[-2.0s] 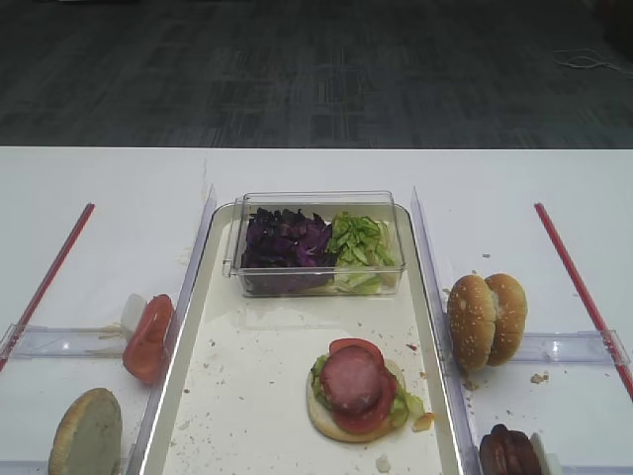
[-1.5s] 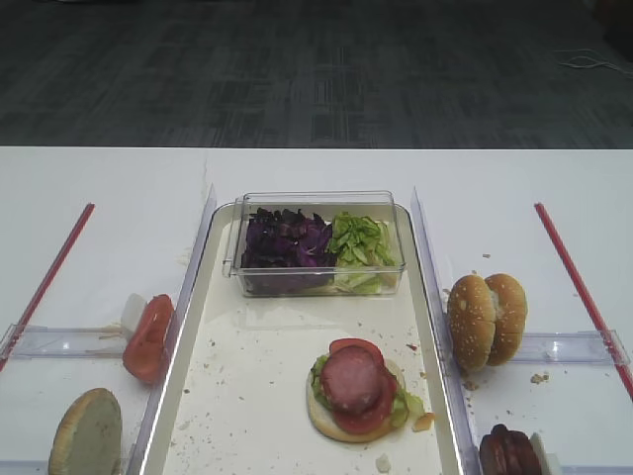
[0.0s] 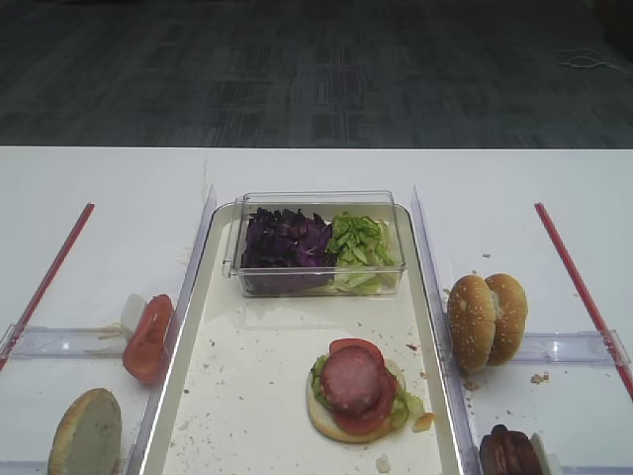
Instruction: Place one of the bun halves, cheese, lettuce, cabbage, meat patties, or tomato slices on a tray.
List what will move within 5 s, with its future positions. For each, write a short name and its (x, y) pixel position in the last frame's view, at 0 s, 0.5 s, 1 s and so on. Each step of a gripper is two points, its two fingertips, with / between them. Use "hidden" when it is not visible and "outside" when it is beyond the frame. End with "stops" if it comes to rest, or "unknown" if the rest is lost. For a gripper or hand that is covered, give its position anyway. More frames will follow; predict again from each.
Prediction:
black robot gripper: outside outside outside (624, 262)/(631, 260) (589, 263)/(631, 260) (510, 273)/(585, 270) (443, 291)/(519, 289) (432, 304)/(499, 305) (428, 319)/(497, 317) (435, 323)/(496, 320) (444, 325)/(494, 322)

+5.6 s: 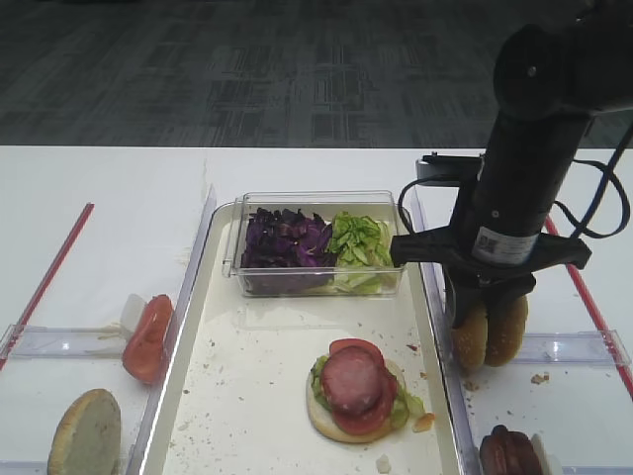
sesame bun top half: (469, 325) (469, 325) (471, 316) (475, 295) (433, 303) (340, 285) (331, 306) (335, 332) (339, 344) (342, 357) (347, 368)
black robot gripper: (455, 328)/(492, 324) (455, 328)/(491, 324) (458, 319)/(493, 314) (463, 297)/(499, 290) (423, 306)/(462, 297) (334, 284)/(374, 280) (326, 306)/(366, 301) (331, 333)/(371, 327) (336, 346)/(375, 341) (341, 358)/(380, 355) (350, 372)/(390, 370)

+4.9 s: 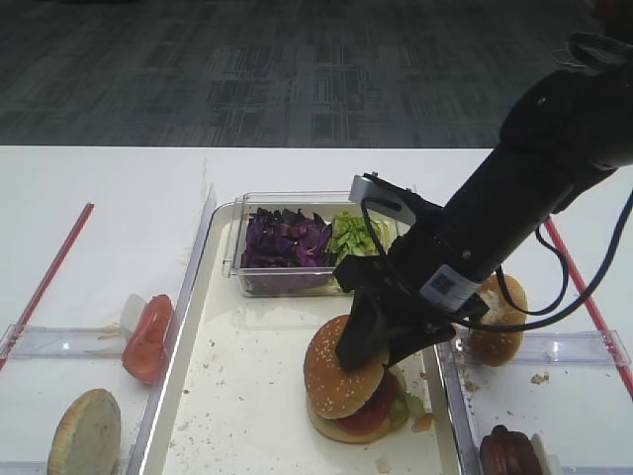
sesame bun top half: (345, 366) (349, 374) (350, 379) stops
black robot gripper: (345, 368)/(384, 366) (356, 381)/(410, 378) (360, 376)/(425, 371) (362, 325)/(430, 319) (404, 283)/(478, 270) (479, 273)/(549, 253) (551, 263)/(601, 248) (602, 251)/(631, 244) outside outside outside

